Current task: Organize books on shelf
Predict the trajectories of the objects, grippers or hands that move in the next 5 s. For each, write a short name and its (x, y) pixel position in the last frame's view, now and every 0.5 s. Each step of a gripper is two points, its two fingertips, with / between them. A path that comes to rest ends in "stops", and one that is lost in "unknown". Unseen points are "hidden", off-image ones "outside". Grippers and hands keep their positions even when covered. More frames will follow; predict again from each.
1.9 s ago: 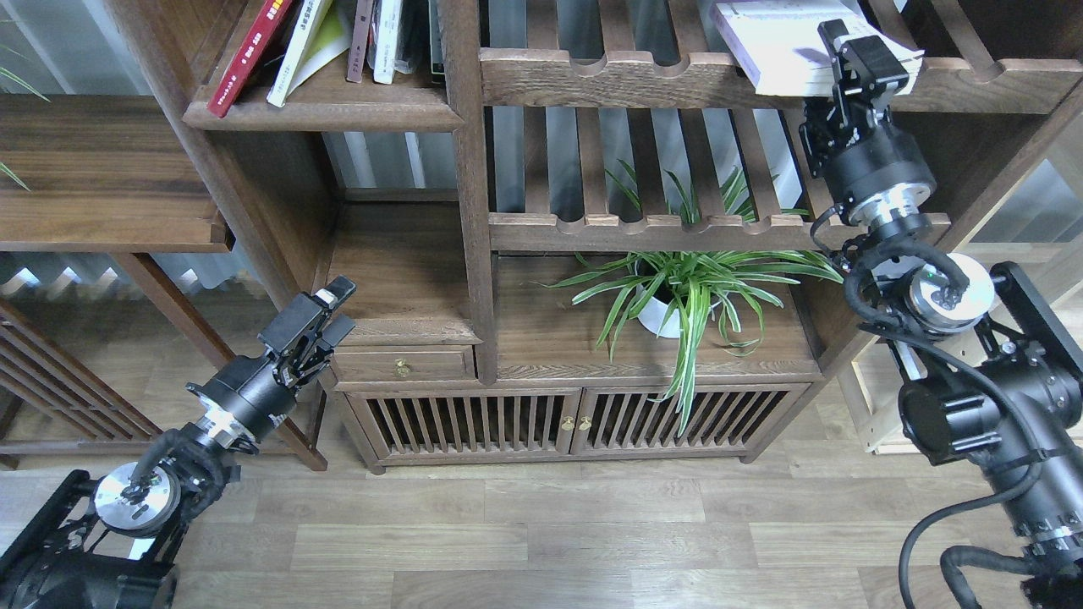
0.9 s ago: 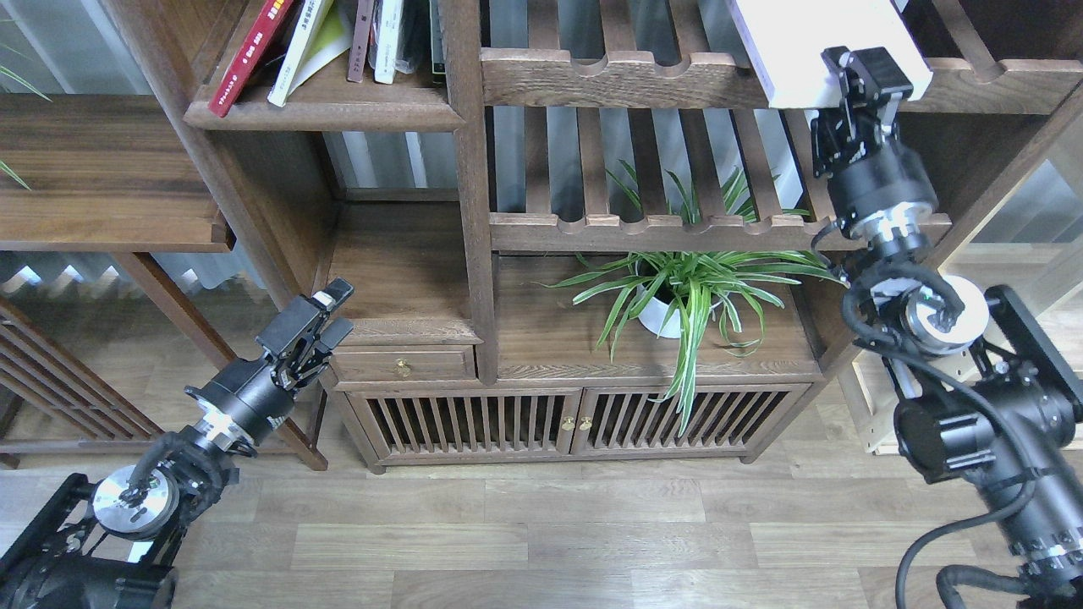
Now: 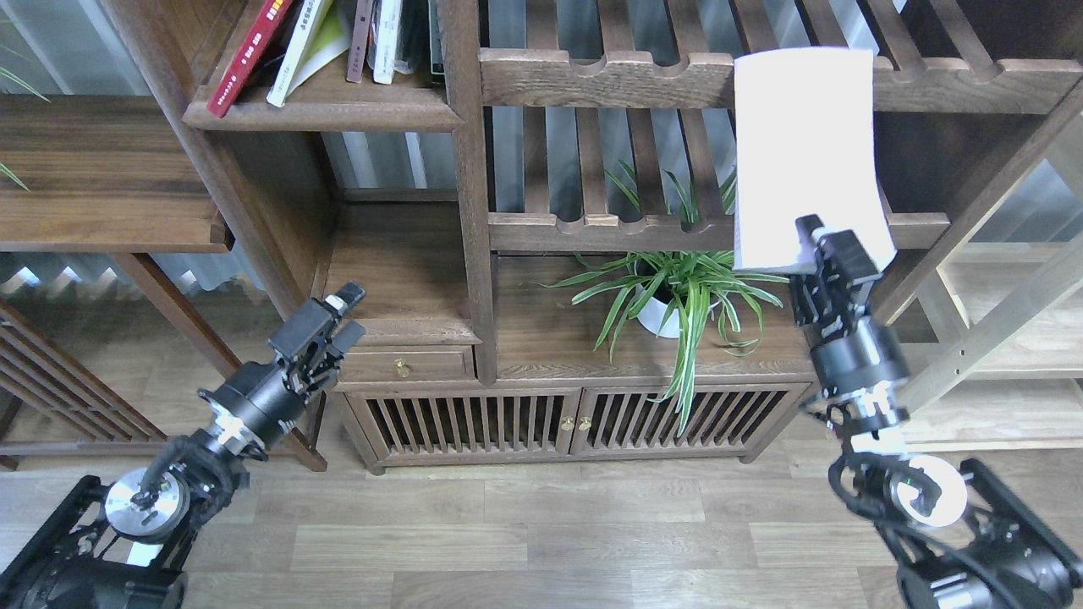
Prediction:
white book: (809, 161) (728, 269) (643, 315) (521, 334) (468, 360) (465, 365) (459, 360) (423, 354) (394, 323) (290, 277) (165, 230)
robot's left gripper: (344, 287)/(403, 335) (370, 317)/(427, 366) (407, 327)/(463, 377) (415, 341)/(468, 390) (429, 348)/(476, 394) (453, 350)/(464, 361) (454, 360)/(455, 361) (428, 365)/(430, 366) (400, 341)/(401, 343) (304, 298)/(305, 300) (182, 258)/(184, 260)
robot's right gripper: (788, 230)/(786, 230) (729, 302)/(726, 303) (638, 351)/(636, 353) (517, 367)/(515, 368) (481, 391)/(478, 393) (481, 396)/(479, 399) (496, 388)/(485, 398) (590, 340)/(548, 367) (690, 326)/(643, 343) (691, 320)/(644, 337) (689, 314)/(643, 331)

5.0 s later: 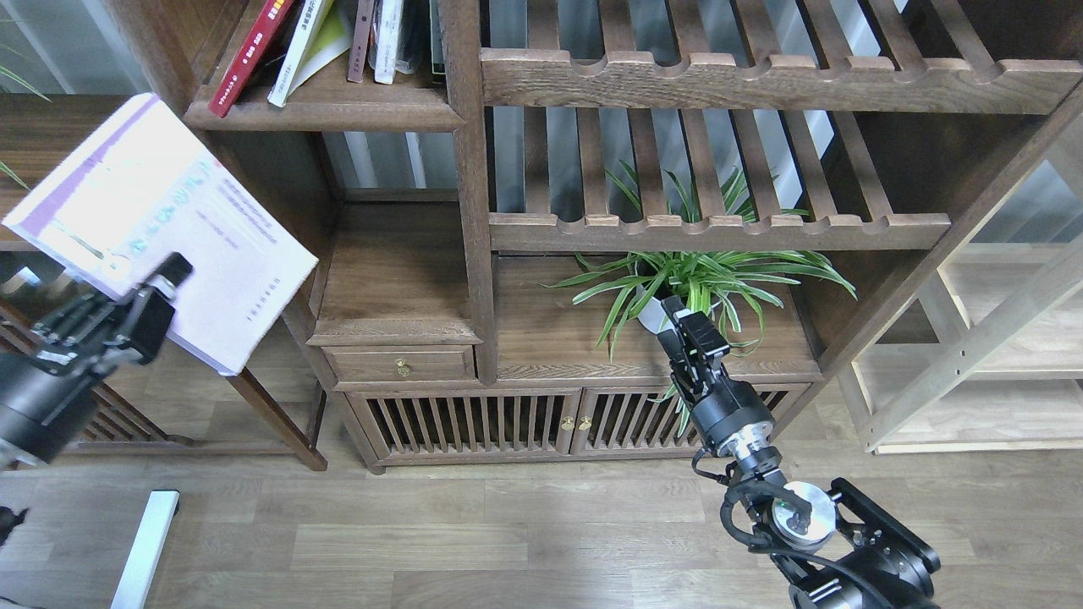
white book: (161, 228) (135, 141) (158, 45) (182, 41) (114, 19) (141, 10) (179, 5) (215, 1) (235, 6) (260, 7) (265, 17)
red book: (254, 49) (254, 49) (254, 49) (253, 49) (245, 41) (245, 41) (245, 41) (246, 41) (260, 40) (278, 37) (301, 36)
robot's left gripper: (179, 256)/(180, 258) (147, 159)/(149, 161) (150, 50)/(153, 53) (180, 42)/(182, 44) outside outside outside outside outside outside outside
robot's right gripper: (689, 314)/(642, 331) (687, 311)/(641, 328) (693, 307)/(646, 324) (704, 313)/(656, 330) (698, 315)/(650, 333) (699, 311)/(651, 329) (697, 307)/(649, 324) (699, 307)/(650, 324) (700, 310)/(651, 327) (707, 320)/(650, 341) (712, 319)/(651, 340)

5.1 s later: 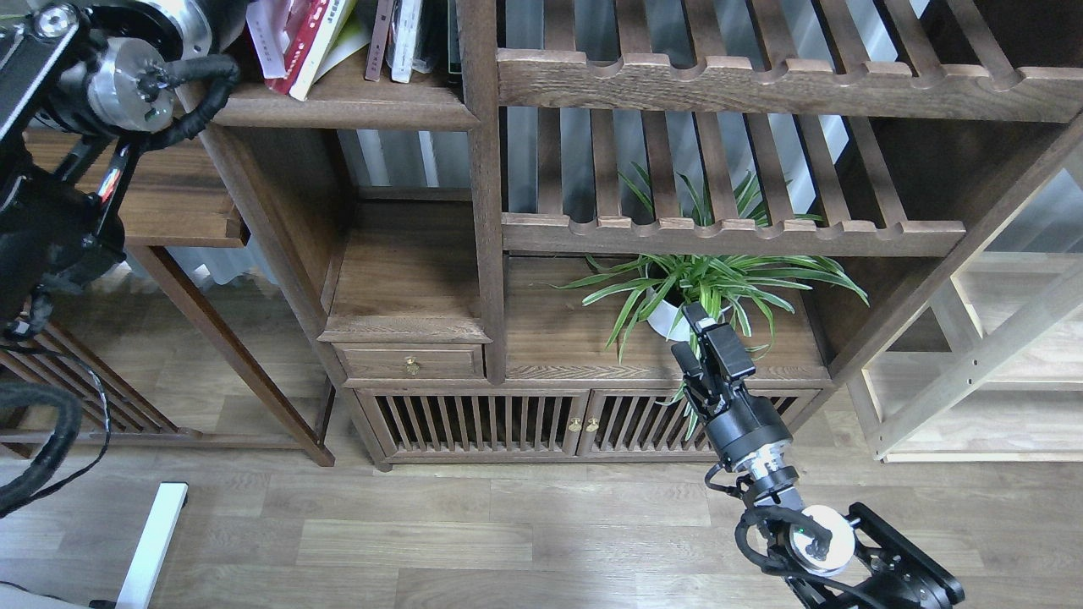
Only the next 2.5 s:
white book: (266, 19) (254, 23) stops
robot's right gripper: (713, 319)/(651, 340) (712, 317)/(650, 339) (708, 317)/(647, 339) (708, 320)/(646, 342) (692, 308)/(630, 330) (687, 285)/(625, 309)

